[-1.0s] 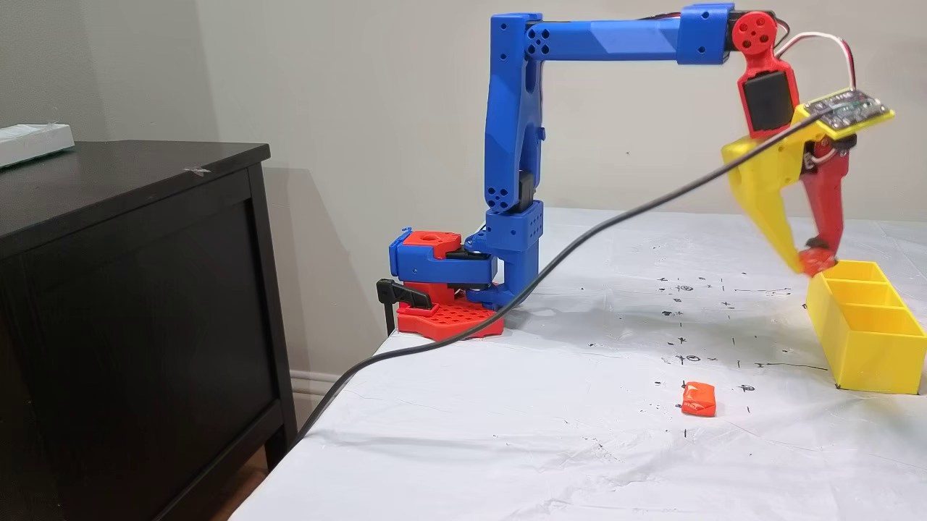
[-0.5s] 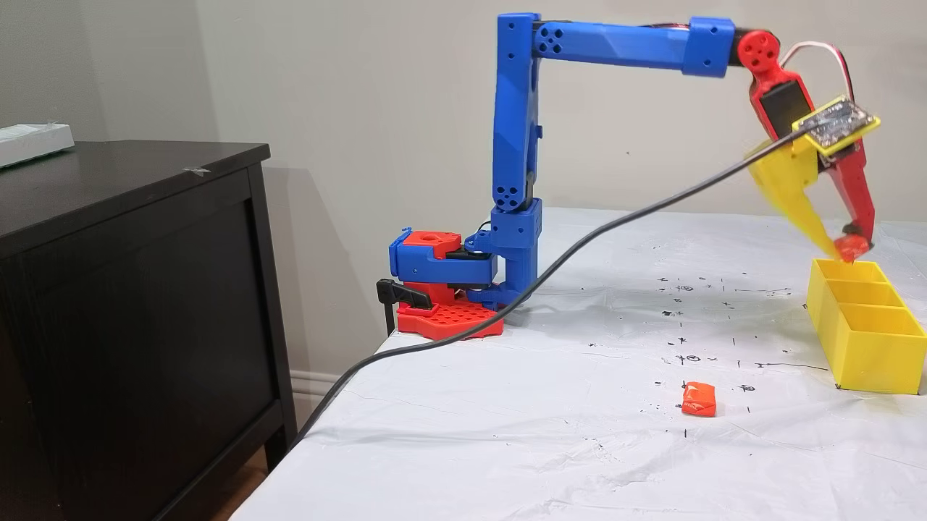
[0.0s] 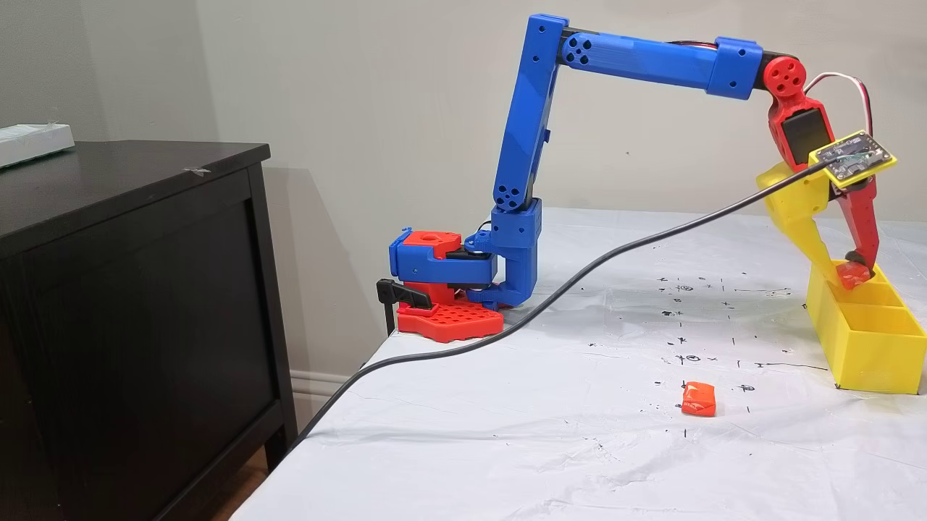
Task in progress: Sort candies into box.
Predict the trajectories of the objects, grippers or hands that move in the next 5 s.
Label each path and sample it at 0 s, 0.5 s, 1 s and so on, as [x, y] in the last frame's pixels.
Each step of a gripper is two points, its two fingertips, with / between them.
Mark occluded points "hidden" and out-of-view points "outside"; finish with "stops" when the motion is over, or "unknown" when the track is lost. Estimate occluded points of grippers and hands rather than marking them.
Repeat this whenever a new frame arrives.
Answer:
orange wrapped candy: [698, 399] [698, 399] [698, 399] [698, 399] [698, 399] [698, 399] [698, 399] [698, 399] [703, 391] [715, 370] [735, 349]
yellow and red gripper: [840, 285]/[865, 271] [829, 287]/[866, 275] [823, 282]/[844, 279] [779, 272]/[792, 270] [712, 308]/[729, 308] [674, 358]/[720, 359] [672, 385]/[754, 386] [674, 398]/[753, 402] [679, 396]/[748, 400] [694, 376]/[744, 377] [716, 356]/[751, 354]

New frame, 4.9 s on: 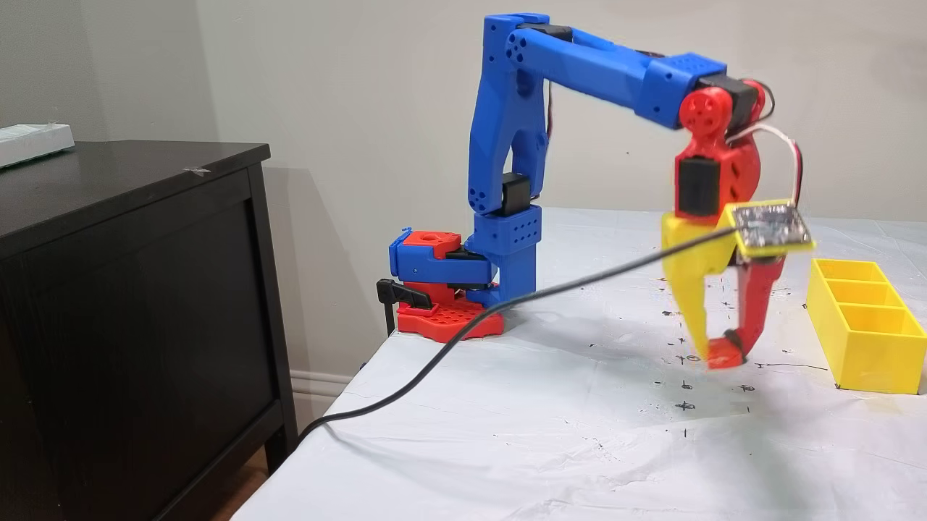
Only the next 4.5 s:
orange wrapped candy: [724, 353] [777, 331] [831, 310] [872, 294] [863, 302] hidden hidden hidden hidden hidden
yellow and red gripper: [705, 360]/[740, 359] [759, 340]/[795, 336] [813, 320]/[850, 312] [854, 305]/[892, 296] [846, 313]/[883, 305] [850, 301]/[926, 281] [839, 290]/[891, 284] [788, 255]/[810, 251] [706, 279]/[715, 275] [661, 301]/[670, 297]

